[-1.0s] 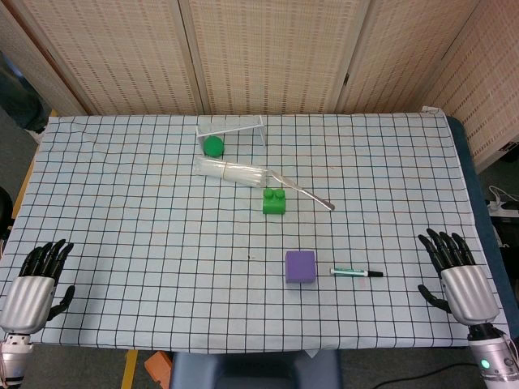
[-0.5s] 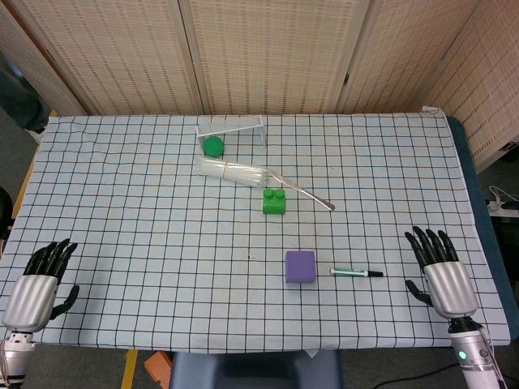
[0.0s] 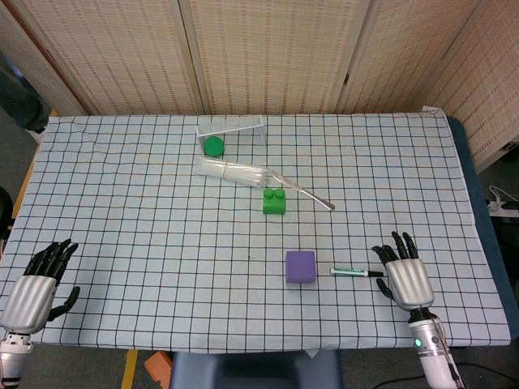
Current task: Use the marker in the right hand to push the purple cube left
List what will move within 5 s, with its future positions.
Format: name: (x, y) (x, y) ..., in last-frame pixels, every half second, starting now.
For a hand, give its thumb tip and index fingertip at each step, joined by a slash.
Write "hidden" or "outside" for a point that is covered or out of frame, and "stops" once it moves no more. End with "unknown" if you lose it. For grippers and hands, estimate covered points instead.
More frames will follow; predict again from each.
green and white marker: (357, 273) (357, 273) (357, 273) (357, 274) (359, 276) (359, 276) (360, 277) (360, 273) (352, 264) (332, 264) (304, 265)
purple cube: (300, 267) (300, 267) (300, 267) (300, 267) (300, 267) (300, 267) (300, 267) (300, 267) (300, 267) (293, 268) (264, 272)
left robot hand: (78, 288)/(76, 244) (75, 288)/(74, 244) (76, 288)/(74, 245) (76, 288)/(75, 245) (77, 288)/(76, 244) (77, 287)/(75, 244) (74, 286)/(74, 243) (73, 285)/(72, 242) (74, 285)/(73, 242) (72, 286)/(71, 242) (68, 287)/(65, 242)
right robot hand: (378, 279)/(373, 248) (358, 283)/(353, 249) (357, 279)/(350, 258) (354, 277)/(345, 264) (354, 278)/(346, 269) (354, 280)/(346, 271) (355, 280)/(346, 271) (355, 276)/(346, 268) (346, 267)/(339, 259) (326, 267)/(318, 259) (297, 269)/(289, 261)

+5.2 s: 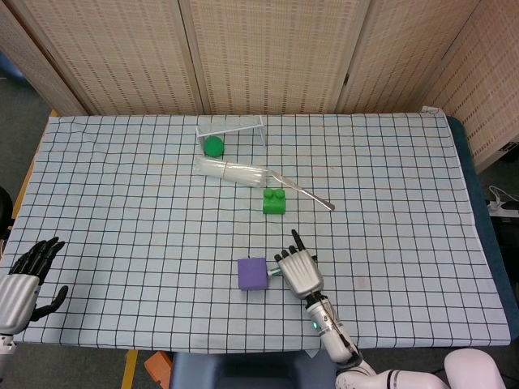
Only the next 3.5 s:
green and white marker: (292, 266) (266, 271) (249, 275) (230, 276) (222, 273) (235, 266) (302, 271) (324, 283)
purple cube: (252, 274) (227, 280) (210, 284) (190, 284) (177, 284) stops
left robot hand: (66, 287)/(63, 242) (63, 287)/(60, 241) (61, 286)/(58, 241) (60, 286)/(56, 241) (59, 285)/(54, 241) (58, 286)/(53, 241) (62, 286)/(59, 241) (63, 285)/(59, 241)
right robot hand: (285, 270)/(277, 262) (260, 275)/(251, 267) (244, 280)/(234, 273) (224, 281)/(214, 274) (217, 278)/(206, 271) (229, 271)/(220, 263) (296, 274)/(288, 266) (322, 289)/(308, 257)

